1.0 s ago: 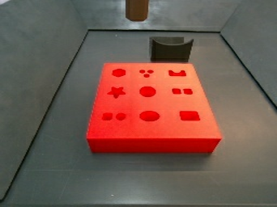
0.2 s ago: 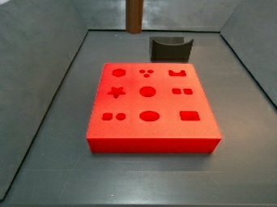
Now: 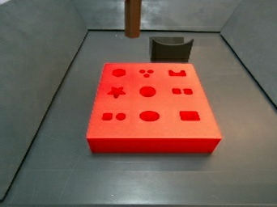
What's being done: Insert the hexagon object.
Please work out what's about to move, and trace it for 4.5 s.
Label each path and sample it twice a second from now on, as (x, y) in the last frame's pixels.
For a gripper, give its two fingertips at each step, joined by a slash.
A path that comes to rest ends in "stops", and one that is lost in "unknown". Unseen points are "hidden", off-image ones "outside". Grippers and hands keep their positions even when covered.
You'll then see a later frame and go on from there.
brown hexagonal peg: (133, 13) (120, 26) (114, 40) (113, 47) (114, 51) (115, 52) (116, 53) (120, 57) (118, 62) (118, 70)
gripper: outside (127, 18)/(110, 21) (122, 32)/(105, 36) (122, 38)/(105, 42) (122, 44)/(105, 47) (125, 46)/(109, 49) (123, 45)/(107, 49) (128, 51)/(113, 55) (125, 55)/(111, 59) (125, 66)/(111, 69)

